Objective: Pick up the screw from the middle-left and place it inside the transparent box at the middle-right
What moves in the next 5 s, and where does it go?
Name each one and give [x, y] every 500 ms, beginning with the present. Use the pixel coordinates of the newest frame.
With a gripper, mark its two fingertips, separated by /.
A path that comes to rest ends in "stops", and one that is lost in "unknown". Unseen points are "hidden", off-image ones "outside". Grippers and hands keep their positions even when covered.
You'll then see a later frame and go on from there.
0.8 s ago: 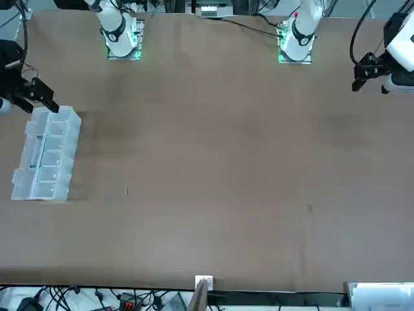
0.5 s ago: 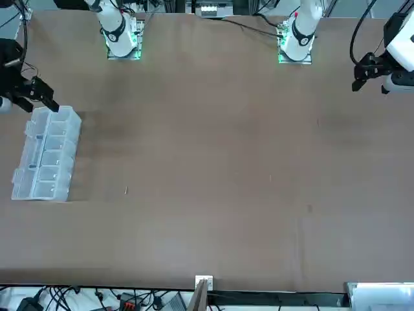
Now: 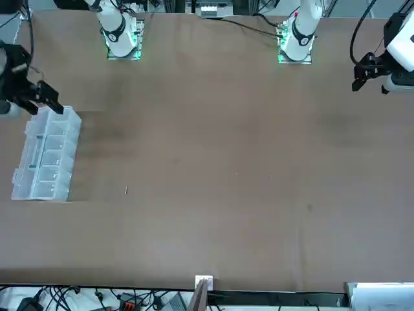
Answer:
left gripper: [61, 113]/[36, 114] [91, 150]/[69, 152] [111, 178]/[92, 181] [122, 189]/[105, 191] [132, 192]/[116, 194] [133, 193]/[119, 194] [132, 193]/[120, 194] [132, 193]/[121, 194] [130, 193]/[123, 194] stops

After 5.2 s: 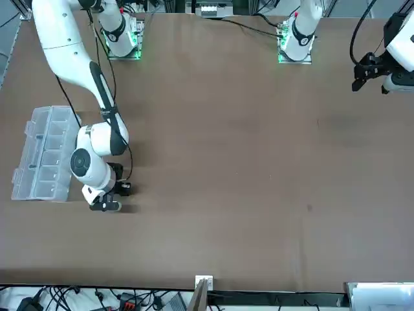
left gripper: [128, 195]/[124, 195] [120, 197]/[116, 197] [88, 184]/[84, 185] [63, 170]/[59, 171] [56, 164]/[52, 166] [54, 161]/[49, 163] [56, 159]/[43, 163] [53, 159]/[35, 166] [36, 152]/[13, 159] [42, 133]/[17, 136] [45, 123]/[19, 124]

